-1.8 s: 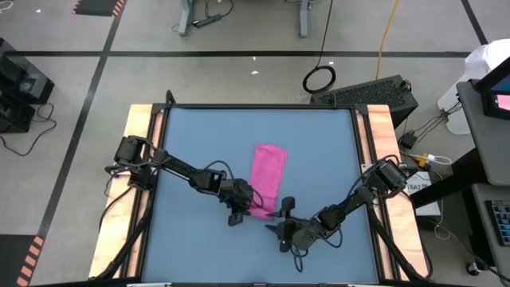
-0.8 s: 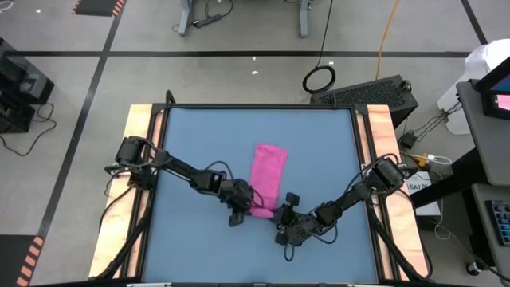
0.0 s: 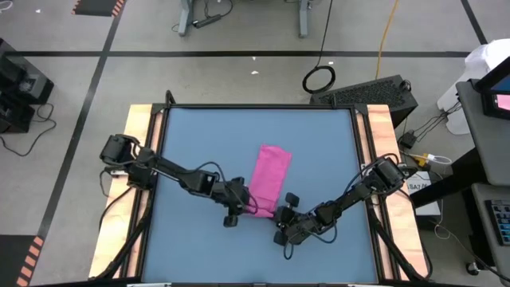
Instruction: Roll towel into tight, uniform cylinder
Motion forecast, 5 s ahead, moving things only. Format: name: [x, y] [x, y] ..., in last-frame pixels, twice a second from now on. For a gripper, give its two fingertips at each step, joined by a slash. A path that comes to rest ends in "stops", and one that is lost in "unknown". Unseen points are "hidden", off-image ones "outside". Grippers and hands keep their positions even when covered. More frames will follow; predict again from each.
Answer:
robot's left gripper: [250, 206]/[249, 213] [250, 212]/[247, 226] [251, 207]/[249, 218] [252, 214]/[252, 215] [252, 217]/[252, 218] [252, 217]/[252, 218] [252, 216]/[252, 218] [253, 216]/[252, 218] [250, 213]/[249, 222] [253, 215]/[249, 231] [252, 209]/[250, 221]
robot's right gripper: [268, 218]/[269, 216] [268, 220]/[269, 218] [268, 220]/[269, 218] [269, 222]/[270, 218] [273, 232]/[275, 217] [267, 228]/[268, 217] [266, 225]/[269, 213] stops

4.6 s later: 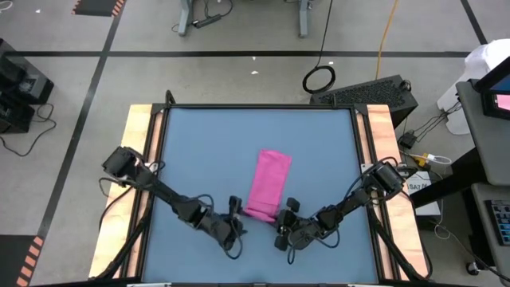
robot's left gripper: [252, 215]/[249, 231] [253, 209]/[250, 221] [252, 216]/[250, 227] [253, 210]/[250, 221] [254, 206]/[252, 217] [254, 206]/[252, 215] [252, 210]/[252, 212] [252, 210]/[252, 213] [252, 210]/[252, 212] [252, 211]/[252, 213] [252, 211]/[249, 224]

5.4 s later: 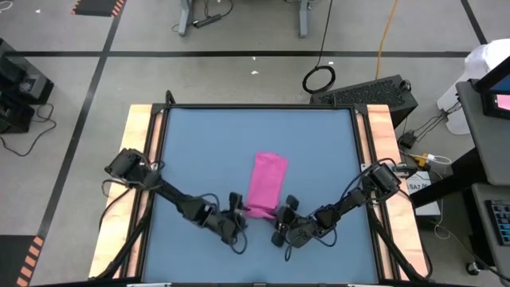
pink towel: [265, 186] [262, 190] [259, 194] [259, 194] [258, 194] [258, 193] [258, 193] [257, 192] [255, 193] [253, 195] [250, 197]
robot's left gripper: [251, 210]/[248, 226] [251, 217]/[247, 232] [250, 220]/[247, 230] [248, 222]/[248, 224] [247, 221]/[247, 224] [247, 221]/[247, 223] [247, 220]/[247, 222] [248, 220]/[248, 223] [248, 213]/[246, 227] [245, 213]/[244, 228] [245, 220]/[243, 233]
robot's right gripper: [267, 218]/[268, 215] [263, 226]/[264, 224] [261, 229]/[262, 226] [261, 230]/[262, 225] [271, 240]/[271, 227] [265, 236]/[265, 224] [260, 231]/[261, 218] [261, 225]/[263, 213] [262, 219]/[264, 212] [261, 222]/[262, 218] [259, 224]/[260, 220]

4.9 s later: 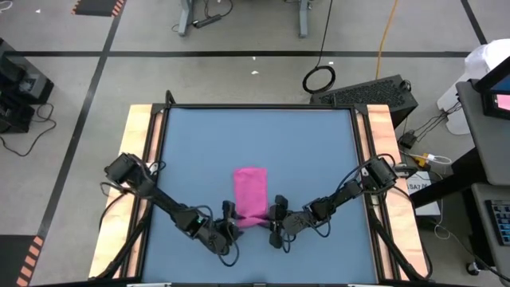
robot's left gripper: [246, 218]/[244, 233] [242, 225]/[242, 227] [241, 217]/[241, 219] [242, 223]/[241, 225] [242, 222]/[241, 224] [242, 221]/[242, 224] [239, 211]/[237, 226] [241, 218]/[240, 233] [244, 215]/[243, 226] [242, 212]/[243, 219] [243, 216]/[243, 219]
robot's right gripper: [260, 224]/[260, 220] [259, 224]/[260, 220] [266, 241]/[266, 227] [266, 239]/[265, 227] [260, 234]/[259, 222] [259, 229]/[259, 218] [258, 225]/[259, 214] [258, 226]/[259, 216] [257, 227]/[259, 216] [257, 229]/[259, 218] [265, 237]/[264, 224]

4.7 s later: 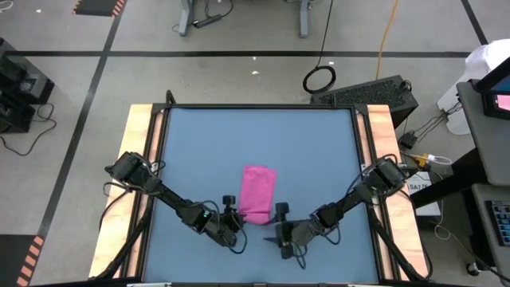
robot's left gripper: [243, 215]/[243, 219] [243, 216]/[243, 220] [243, 216]/[243, 219] [244, 215]/[243, 218] [244, 204]/[244, 216] [244, 210]/[243, 220] [246, 207]/[245, 217] [247, 214]/[247, 216] [246, 220]/[246, 223] [247, 217]/[247, 220] [249, 216]/[249, 219]
robot's right gripper: [262, 236]/[261, 224] [264, 235]/[263, 223] [260, 222]/[261, 211] [261, 216]/[261, 211] [261, 217]/[262, 214] [262, 217]/[262, 215] [262, 217]/[263, 215] [262, 218]/[263, 215] [268, 228]/[269, 214] [261, 228]/[263, 215] [262, 227]/[263, 218]

